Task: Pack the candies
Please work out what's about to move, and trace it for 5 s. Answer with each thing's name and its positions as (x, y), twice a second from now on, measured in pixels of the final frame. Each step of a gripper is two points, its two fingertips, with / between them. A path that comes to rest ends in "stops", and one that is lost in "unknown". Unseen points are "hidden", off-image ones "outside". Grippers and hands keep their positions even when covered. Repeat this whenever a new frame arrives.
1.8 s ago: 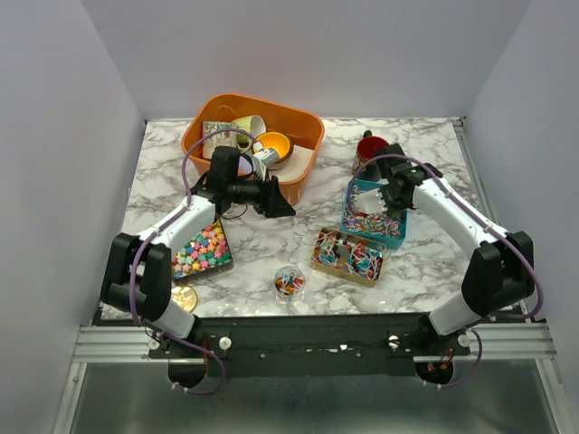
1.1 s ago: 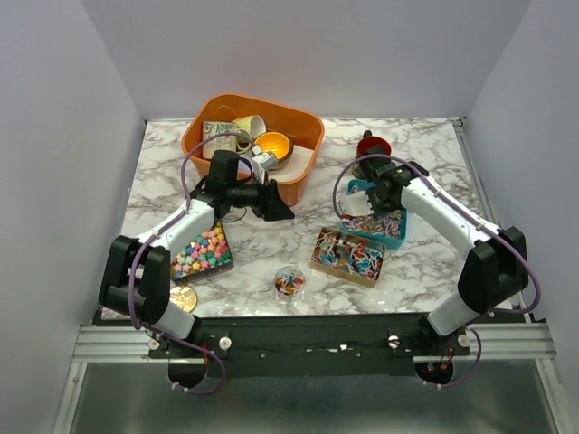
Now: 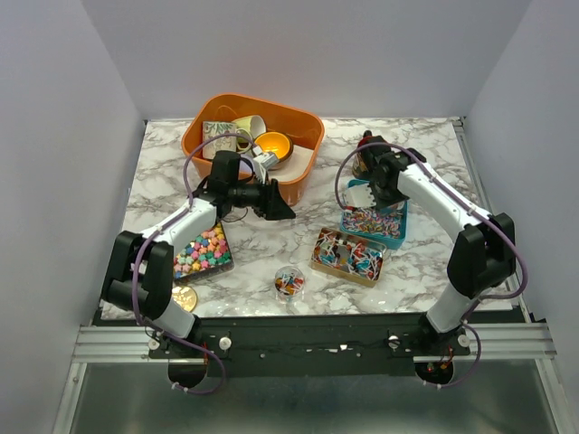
teal tray of swirl candies: (374, 214) (374, 214) (374, 214) (374, 214) (374, 214) (363, 213) (353, 211) (351, 209) (353, 208) (353, 207) (344, 206)
metal scoop: (392, 206) (394, 207) (395, 207) (394, 207) (388, 210) (373, 214) (361, 214) (357, 212) (356, 212) (354, 212) (343, 215)
robot's left gripper: (289, 209)/(296, 214) (291, 208)/(297, 212) (292, 208)/(298, 213) (292, 209)/(298, 213) (292, 214)/(299, 218) (303, 220)/(308, 225) (301, 225)/(305, 228) (308, 228)/(308, 228) (323, 227)/(323, 227) stops
robot's right gripper: (402, 196)/(402, 195) (406, 200)/(405, 198) (410, 197)/(410, 196) (409, 198)/(409, 196) (405, 198)/(404, 197) (395, 201)/(395, 200) (380, 203)/(380, 201) (378, 202)/(378, 201) (373, 204)/(373, 203) (371, 206)/(371, 205) (356, 217)/(356, 216)

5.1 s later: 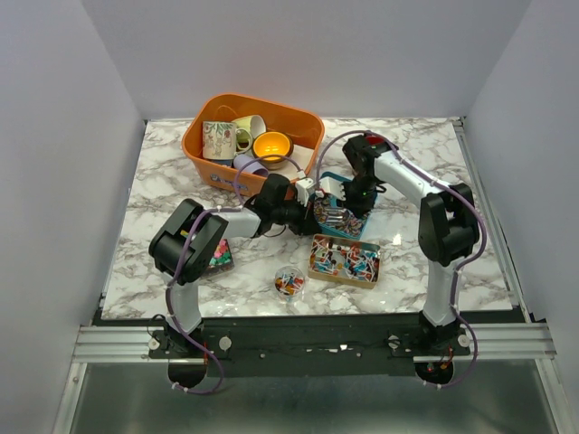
teal tray of swirl candies: (343, 206) (338, 207) (333, 207) (329, 205) stops
metal scoop: (341, 215) (336, 216) (332, 216) (330, 212) (329, 212) (328, 211) (330, 209) (334, 208) (343, 209) (337, 237) (314, 258)
robot's left gripper: (320, 229)/(320, 229) (313, 226)/(313, 226) (302, 228)/(303, 228) (291, 225)/(292, 226) (281, 222)/(282, 222) (278, 217)/(278, 218) (277, 214)/(278, 215) (277, 215)/(278, 216) (273, 210)/(274, 211) (254, 211)/(257, 213) (225, 219)/(234, 224)
robot's right gripper: (356, 217)/(356, 216) (348, 218)/(348, 217) (346, 223)/(346, 222) (341, 219)/(342, 218) (339, 218)/(340, 217) (339, 217)/(339, 216) (342, 216)/(342, 215) (342, 215)/(343, 214) (350, 214)/(351, 213) (360, 239)/(360, 237) (348, 251)/(347, 249)

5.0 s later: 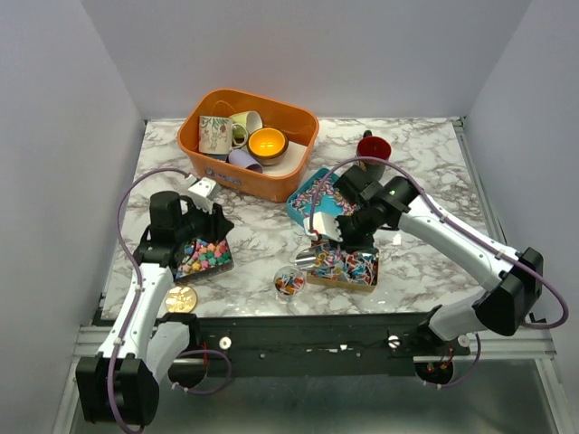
square tin of star candies: (198, 250) (198, 250) (198, 250) (198, 250) (198, 250) (206, 249) (236, 244) (263, 241) (282, 241) stops
metal scoop: (314, 258) (300, 274) (309, 255) (319, 234) (329, 208) (335, 187) (341, 187) (348, 187) (354, 187) (338, 196) (317, 203)
robot's left gripper: (225, 219)/(234, 224) (217, 220)/(227, 223) (215, 219)/(226, 223) (213, 224)/(227, 225) (217, 230)/(230, 228) (232, 243)/(238, 243) (268, 239)/(273, 240) (305, 240)/(310, 242) (304, 226)/(314, 235) (275, 206)/(286, 212) (286, 195)/(294, 196)
robot's right gripper: (348, 251)/(347, 249) (335, 257)/(335, 255) (330, 252)/(329, 250) (333, 245)/(333, 243) (368, 204)/(369, 202) (365, 192)/(365, 190) (370, 190)/(371, 189) (383, 194)/(384, 192) (384, 193)/(384, 192) (367, 203)/(368, 201) (340, 202)/(340, 200)

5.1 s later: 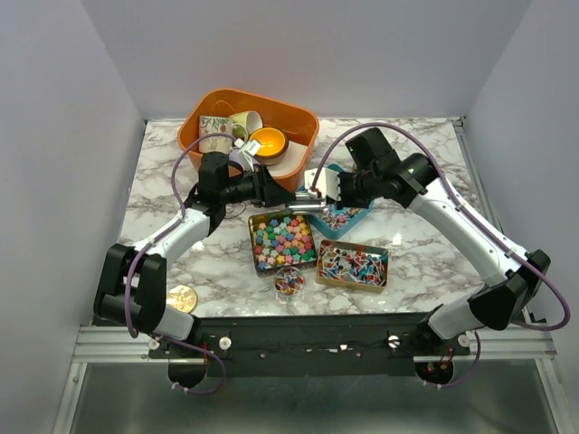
metal scoop: (311, 204) (309, 203) (306, 208) (307, 207) (302, 217) (297, 230) hidden hidden hidden hidden hidden
robot's left gripper: (289, 195)/(295, 196) (293, 197)/(293, 197) (290, 200)/(290, 200) (289, 200)/(289, 200) (263, 192)/(271, 193) (234, 228)/(244, 223) (242, 261)/(242, 261) (259, 274)/(259, 274) (259, 273)/(259, 273) (258, 268)/(258, 268) (258, 267)/(258, 267)
robot's right gripper: (338, 201)/(338, 200) (333, 208)/(333, 200) (331, 211)/(330, 205) (332, 211)/(332, 209) (332, 201)/(332, 198) (323, 212)/(322, 210) (322, 198)/(321, 196) (309, 202)/(307, 200) (307, 218)/(305, 217) (312, 222)/(310, 220) (299, 241)/(297, 240)

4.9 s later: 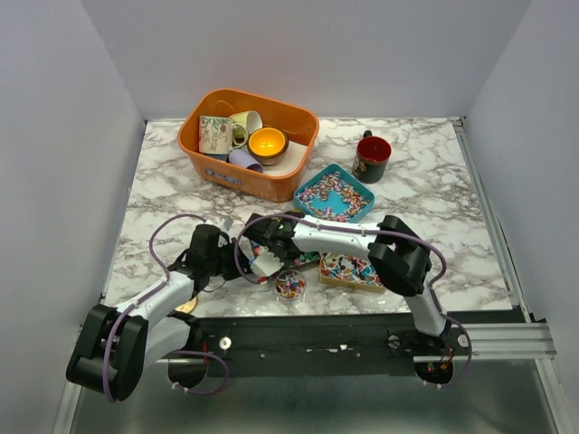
metal scoop: hidden hidden (275, 256) (267, 251) (276, 217) (293, 240) (295, 282) (291, 289) hidden hidden (406, 206)
robot's left gripper: (258, 267)/(258, 267) (255, 266)/(255, 266) (252, 248)/(252, 248) (248, 231)/(248, 231) (241, 214)/(241, 214) (228, 218)/(240, 220) (220, 221)/(233, 223) (219, 223)/(232, 225) (219, 225)/(231, 227) (220, 221)/(232, 222) (218, 213)/(232, 216)
robot's right gripper: (301, 239)/(299, 238) (296, 245)/(295, 244) (297, 248)/(296, 246) (293, 243)/(292, 241) (306, 213)/(305, 211) (332, 232)/(331, 230) (344, 252)/(343, 250) (339, 251)/(337, 249) (338, 252)/(337, 250) (369, 238)/(368, 236) (416, 234)/(418, 233)

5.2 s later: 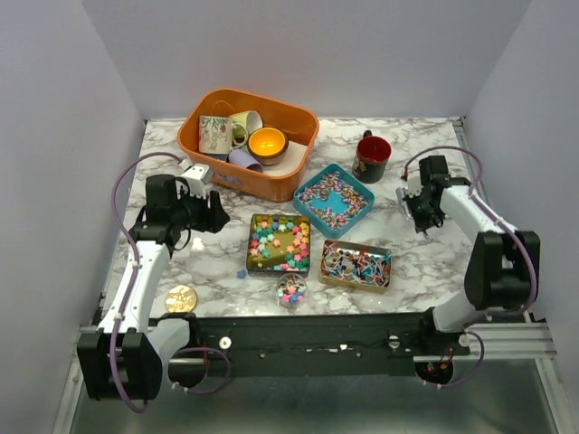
metal scoop: (406, 206) (415, 186) (415, 195) stops
round gold lid: (181, 299) (181, 299) (181, 299) (181, 299) (181, 299) (181, 299) (180, 296) (186, 281) (231, 262) (282, 271) (290, 286)
robot's left gripper: (213, 212)/(229, 217) (194, 222)/(218, 236) (164, 243)/(188, 259) (155, 256)/(178, 272) (174, 278)/(190, 299) (182, 283)/(192, 308) (183, 286)/(190, 311) (183, 255)/(189, 281) (249, 244)/(248, 273) (291, 255)/(290, 283) (295, 272)/(296, 300)
robot's right gripper: (419, 229)/(421, 229) (416, 206)/(421, 205) (404, 199)/(427, 196) (384, 190)/(410, 185) (369, 196)/(394, 188) (367, 198)/(392, 191) (365, 195)/(389, 188) (364, 189)/(387, 181) stops

